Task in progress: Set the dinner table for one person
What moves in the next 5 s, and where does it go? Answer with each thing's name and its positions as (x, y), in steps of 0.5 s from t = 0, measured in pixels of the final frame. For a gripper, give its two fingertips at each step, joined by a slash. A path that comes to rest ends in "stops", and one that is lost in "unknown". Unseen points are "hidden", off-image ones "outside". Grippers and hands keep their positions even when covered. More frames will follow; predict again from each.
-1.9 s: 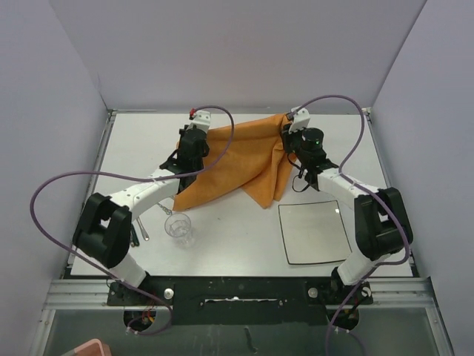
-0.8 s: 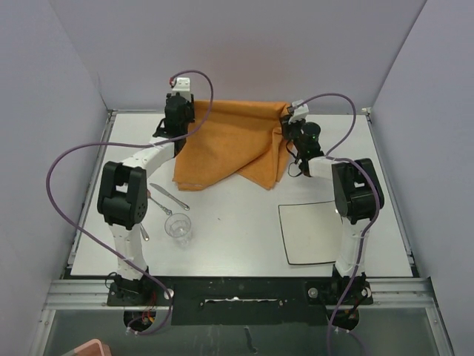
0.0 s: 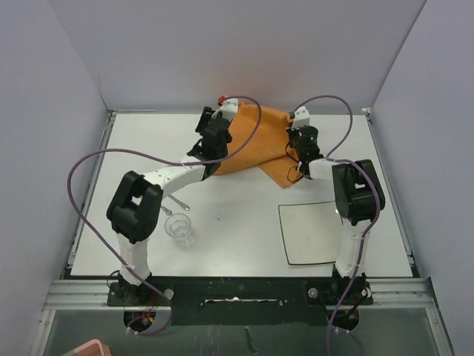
orange cloth placemat: (259, 142) (255, 145) (267, 149) (273, 151) (273, 151) (273, 151) (273, 151) (270, 154) (267, 157) (264, 164) (265, 169)
robot's left gripper: (202, 115)/(213, 118) (189, 115)/(202, 117) (190, 119)/(203, 122) (209, 136)/(221, 139) (246, 168)/(247, 169) (262, 171)/(262, 171) (271, 179)/(272, 179) (281, 184)/(282, 184) (271, 196)/(272, 196) (242, 208)/(243, 209) (233, 198)/(234, 198)
robot's right gripper: (293, 130)/(295, 129) (306, 141)/(308, 141) (316, 150)/(328, 153) (324, 123)/(333, 124) (307, 145)/(309, 145) (297, 153)/(298, 153) (302, 148)/(304, 148) (301, 145)/(302, 145) (306, 144)/(307, 144) (305, 150)/(306, 150) (308, 160)/(310, 160)

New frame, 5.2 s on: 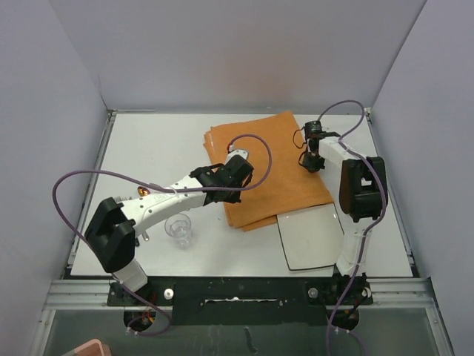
orange cloth placemat: (266, 171) (264, 174) (264, 174) (264, 174) (264, 174) (259, 177) (257, 178) (255, 178) (246, 176) (240, 175) (243, 174)
white square plate: (312, 237) (308, 245) stops
robot's left gripper: (232, 196)/(233, 196) (234, 199)/(235, 199) (229, 196)/(230, 196) (245, 206)/(246, 206) (250, 208)/(251, 208) (228, 222)/(229, 222) (213, 216)/(214, 216) (205, 188)/(206, 188) (201, 190)/(202, 190) stops
robot's right gripper: (311, 171)/(312, 171) (303, 182)/(304, 182) (291, 180)/(292, 180) (308, 140)/(309, 140) (313, 131)/(314, 131) (308, 135)/(310, 136) (293, 184)/(294, 184) (277, 201)/(279, 201) (255, 199)/(256, 199) (241, 196)/(242, 196) (263, 196)/(264, 196)

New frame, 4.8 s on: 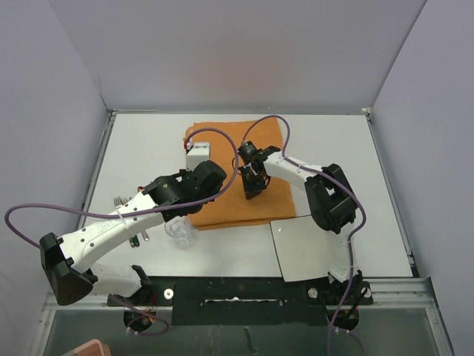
orange cloth placemat: (238, 174) (250, 174) (250, 174) (250, 174) (247, 174) stops
robot's left gripper: (201, 189)/(203, 189) (201, 191)/(202, 191) (200, 183)/(201, 183) (218, 161)/(219, 161) (216, 161)/(217, 161) (219, 156)/(220, 156) (217, 157)/(220, 157) (219, 147)/(229, 148) (228, 240)/(237, 241) (264, 250)/(271, 250) (279, 249)/(284, 248)
robot's right gripper: (249, 197)/(250, 197) (260, 190)/(262, 190) (267, 153)/(268, 153) (285, 173)/(287, 173) (284, 202)/(285, 202) (273, 208)/(274, 207) (272, 197)/(274, 196) (296, 162)/(316, 162) (310, 161)/(332, 163) (317, 167)/(339, 168) (326, 173)/(349, 175)

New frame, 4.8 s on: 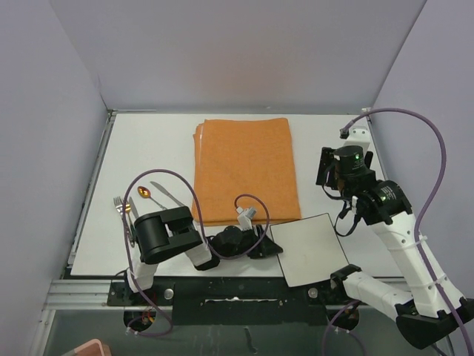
white square plate: (309, 250) (311, 249) (314, 249) (316, 248) (316, 248) (309, 246) (287, 227) (263, 206) (258, 206) (258, 204) (259, 201)
robot's left gripper: (276, 250)/(282, 250) (275, 247)/(282, 245) (276, 235)/(283, 233) (286, 230)/(287, 230) (286, 231)/(286, 230) (285, 221)/(286, 221) (250, 190)/(251, 190) (234, 182)/(235, 182) (229, 188)/(230, 188) (230, 189)/(231, 189) (232, 184)/(233, 184)
robot's right gripper: (324, 171)/(347, 173) (326, 175)/(350, 177) (327, 177)/(350, 178) (327, 177)/(350, 178) (327, 184)/(349, 184) (327, 189)/(349, 190) (319, 198)/(341, 201) (293, 225)/(311, 227) (283, 226)/(297, 232) (285, 229)/(300, 237) (281, 221)/(293, 228)

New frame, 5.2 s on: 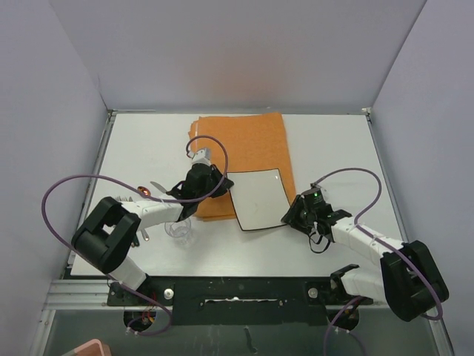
orange cloth placemat: (243, 165) (243, 164) (243, 163) (242, 162) (241, 162) (241, 162) (241, 162) (247, 164) (250, 165) (250, 167) (251, 173)
white square plate: (259, 200) (261, 197) (262, 195) (262, 194) (262, 192) (261, 180) (249, 171) (247, 172) (250, 173) (248, 175) (245, 178)
robot's left gripper: (231, 184)/(232, 183) (232, 184)/(233, 184) (232, 182)/(234, 182) (229, 183)/(230, 182) (232, 182)/(233, 181) (240, 161)/(241, 161) (218, 146)/(219, 145) (217, 159)/(219, 159) stops
robot's right gripper: (283, 220)/(291, 225) (280, 216)/(292, 223) (282, 213)/(292, 218) (288, 210)/(289, 211) (275, 172)/(277, 172) (279, 187)/(280, 187) (283, 200)/(285, 200) (280, 177)/(282, 177) (286, 178)/(287, 178) (288, 184)/(290, 184) (282, 206)/(284, 206)

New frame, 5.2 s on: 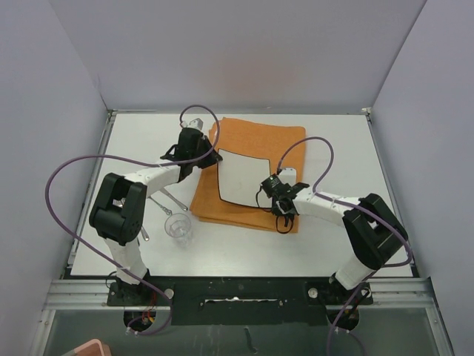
orange cloth placemat: (251, 175) (252, 175) (257, 173) (264, 170) (267, 169) (267, 169) (266, 168) (262, 165) (257, 161) stops
white square plate: (244, 179) (247, 177) (254, 177) (261, 177) (263, 177) (263, 177) (262, 177) (259, 172) (254, 166) (250, 162) (248, 155)
robot's left gripper: (219, 158)/(220, 157) (219, 157)/(220, 156) (228, 167)/(229, 166) (230, 176)/(236, 174) (223, 180)/(230, 179) (218, 202)/(225, 200) (222, 200)/(228, 199) (222, 200)/(228, 198) (219, 202)/(225, 201) (218, 204)/(224, 202) (216, 205)/(221, 204)
robot's right gripper: (282, 212)/(283, 212) (287, 218)/(289, 218) (287, 217)/(289, 217) (276, 199)/(290, 200) (282, 183)/(297, 189) (284, 193)/(296, 201) (280, 190)/(292, 199) (279, 184)/(283, 188) (275, 182)/(279, 185) (270, 170)/(273, 172) (275, 159)/(278, 159)

